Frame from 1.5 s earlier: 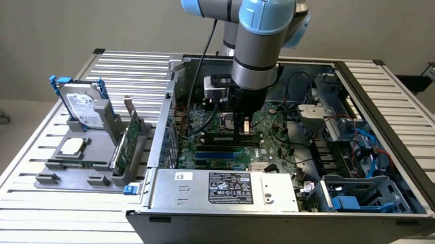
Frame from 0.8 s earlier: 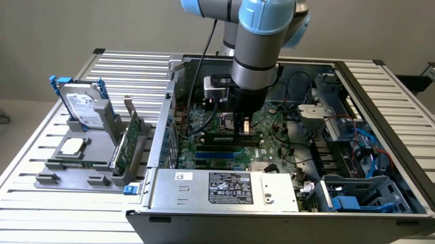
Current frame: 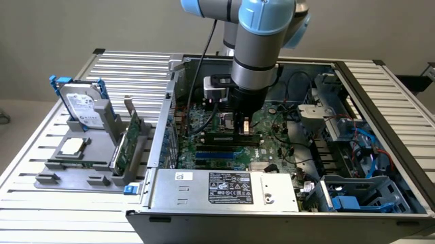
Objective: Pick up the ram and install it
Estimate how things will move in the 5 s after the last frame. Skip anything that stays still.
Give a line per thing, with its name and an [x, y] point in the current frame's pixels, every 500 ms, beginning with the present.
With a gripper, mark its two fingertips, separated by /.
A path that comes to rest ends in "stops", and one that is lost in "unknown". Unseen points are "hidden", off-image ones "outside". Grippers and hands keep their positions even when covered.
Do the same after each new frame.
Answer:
gripper: [235, 140]/[235, 141] [235, 140]/[235, 141] [235, 140]/[235, 141] [235, 140]/[235, 141] [235, 138]/[236, 143] [235, 134]/[236, 146] [235, 130]/[237, 145] [235, 128]/[237, 142] [236, 130]/[237, 138] stops

